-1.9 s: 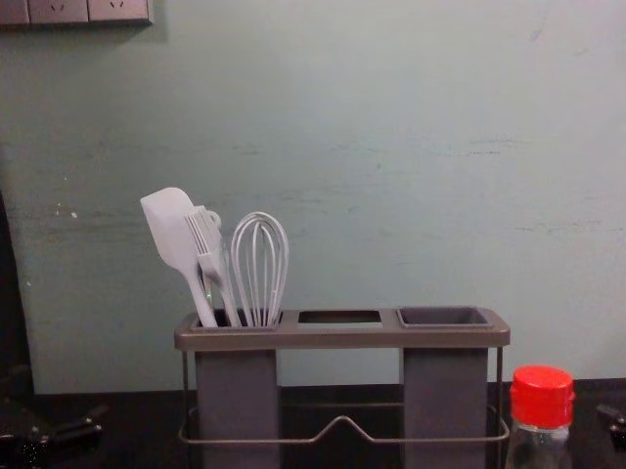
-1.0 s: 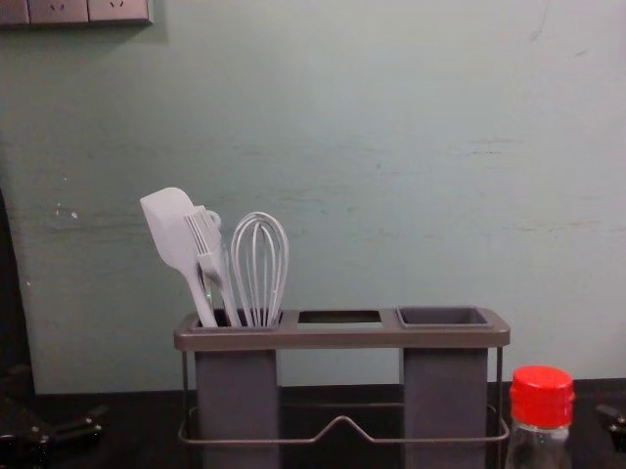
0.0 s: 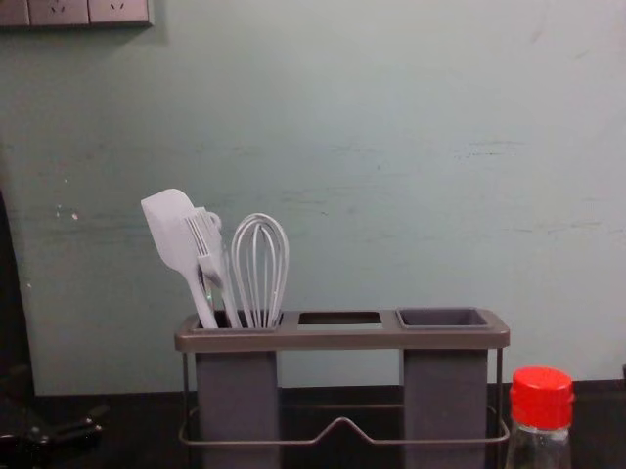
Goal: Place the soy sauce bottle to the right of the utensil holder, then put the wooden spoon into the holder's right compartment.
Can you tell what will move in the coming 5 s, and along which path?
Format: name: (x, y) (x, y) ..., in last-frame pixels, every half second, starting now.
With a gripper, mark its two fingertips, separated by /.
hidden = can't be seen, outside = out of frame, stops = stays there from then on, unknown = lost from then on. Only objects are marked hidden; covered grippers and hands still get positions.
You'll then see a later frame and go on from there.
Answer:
soy sauce bottle with red cap: (539, 449) (539, 449) (539, 449) (539, 449) (539, 449) (539, 449) (539, 449) (539, 449) (539, 449) (543, 447) (558, 430)
right gripper: (624, 373)/(624, 340) outside outside (600, 449)/(619, 381) (564, 442)/(590, 376) (519, 433)/(554, 371) (492, 427)/(530, 368) (482, 425)/(521, 367) (485, 416)/(515, 371) (490, 406)/(510, 376) (508, 375)/(526, 349)

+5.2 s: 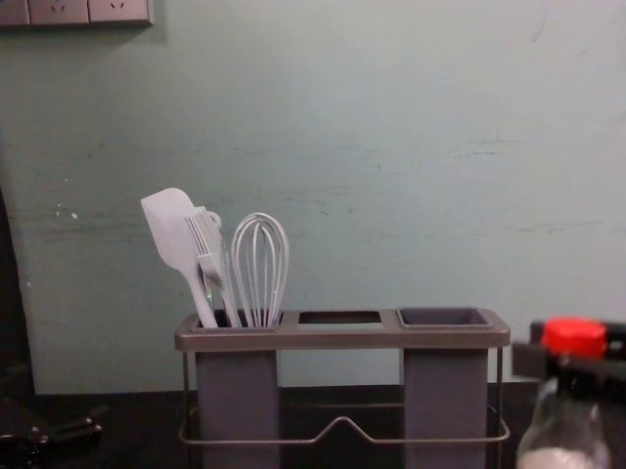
soy sauce bottle with red cap: (565, 422) (616, 394) (613, 384) (597, 380) (587, 381) (587, 390) (587, 399) (588, 404) stops
right gripper: (516, 360)/(534, 335) (602, 301)/(611, 283) (596, 290)/(608, 274) (566, 291)/(586, 276) (549, 296)/(572, 282) (549, 307)/(572, 294) (548, 318)/(572, 304) (548, 324)/(571, 310) (544, 328)/(576, 309) (538, 332)/(584, 305) (547, 325)/(599, 295)

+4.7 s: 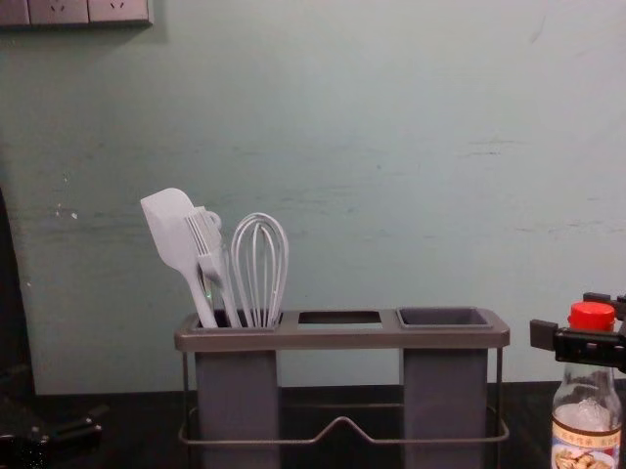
right gripper: (535, 333)/(587, 304) (555, 320)/(607, 290) (587, 279)/(622, 251) (592, 250)/(622, 224) (546, 320)/(583, 300) (481, 444)/(521, 433) (422, 467)/(465, 467) (372, 467)/(416, 467) (345, 467)/(389, 467) (327, 467)/(370, 467) (323, 467)/(359, 467)

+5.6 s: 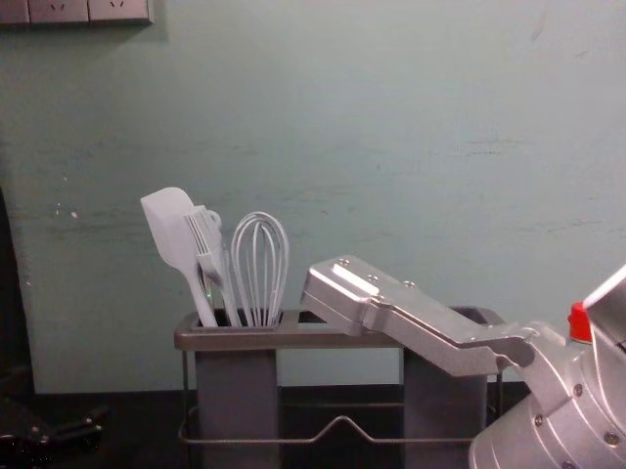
wooden spoon: hidden hidden hidden (401, 467) (397, 399) (407, 267) (408, 196) (405, 166) (406, 175) (415, 195) (424, 221)
right gripper: (318, 467)/(347, 467) (321, 467)/(341, 467) (321, 467)/(335, 467) (309, 467)/(326, 467) (294, 355)/(315, 344) (308, 197)/(329, 186) (323, 126)/(345, 116) (333, 99)/(355, 89) (340, 109)/(362, 98) (347, 133)/(369, 119) (354, 159)/(375, 145)

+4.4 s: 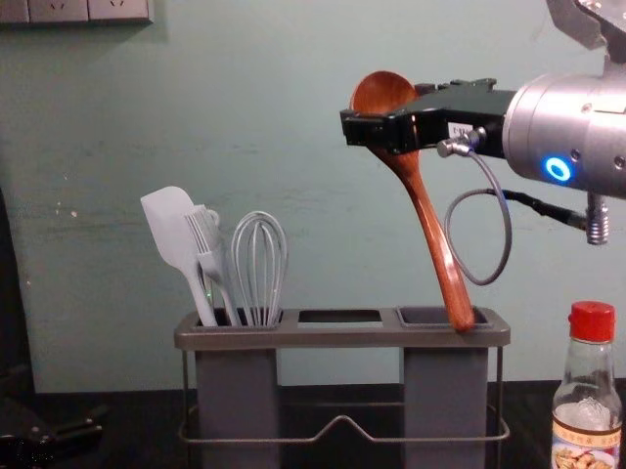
wooden spoon: (413, 190) (423, 217) (427, 236) (432, 255) (440, 251) (429, 200) (413, 172) (404, 177) (404, 200) (407, 228) (412, 265)
right gripper: (345, 127)/(368, 113) (353, 155)/(375, 142) (357, 172)/(379, 159) (361, 190)/(383, 176) (368, 184)/(389, 171) (358, 132)/(380, 120) (346, 107)/(368, 96) (340, 117)/(362, 105) (339, 140)/(361, 128) (341, 167)/(363, 154) (348, 205)/(370, 191)

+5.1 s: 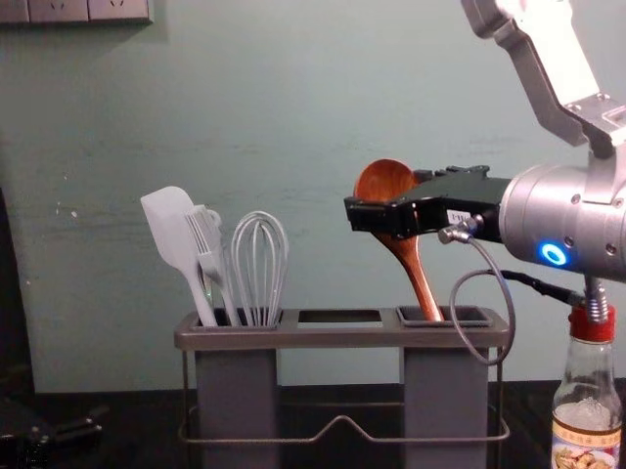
wooden spoon: (413, 273) (415, 279) (418, 286) (421, 298) (417, 312) (419, 323) stops
right gripper: (349, 213)/(372, 198) (353, 219)/(377, 204) (359, 226)/(383, 210) (364, 236)/(388, 220) (362, 242)/(417, 216) (359, 242)/(437, 208) (360, 229)/(439, 193) (388, 225)/(457, 181) (433, 234)/(486, 179) (479, 314)/(530, 246) (525, 442)/(583, 359)

